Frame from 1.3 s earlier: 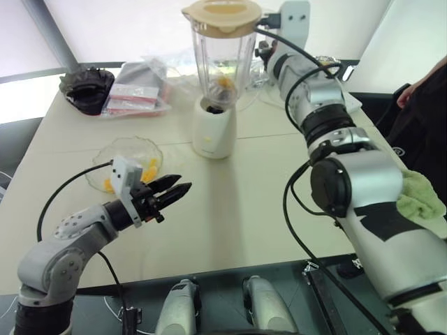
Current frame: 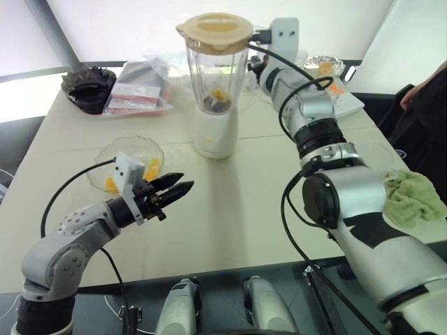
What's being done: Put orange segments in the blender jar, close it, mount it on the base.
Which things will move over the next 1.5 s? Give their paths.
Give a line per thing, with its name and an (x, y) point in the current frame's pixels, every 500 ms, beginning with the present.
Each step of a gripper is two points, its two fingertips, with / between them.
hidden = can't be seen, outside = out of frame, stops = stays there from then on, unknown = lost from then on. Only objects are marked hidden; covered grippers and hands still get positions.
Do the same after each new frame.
right gripper: (251, 59)/(258, 58) (249, 66)/(263, 63) (245, 76)/(270, 70) (251, 114)/(276, 105)

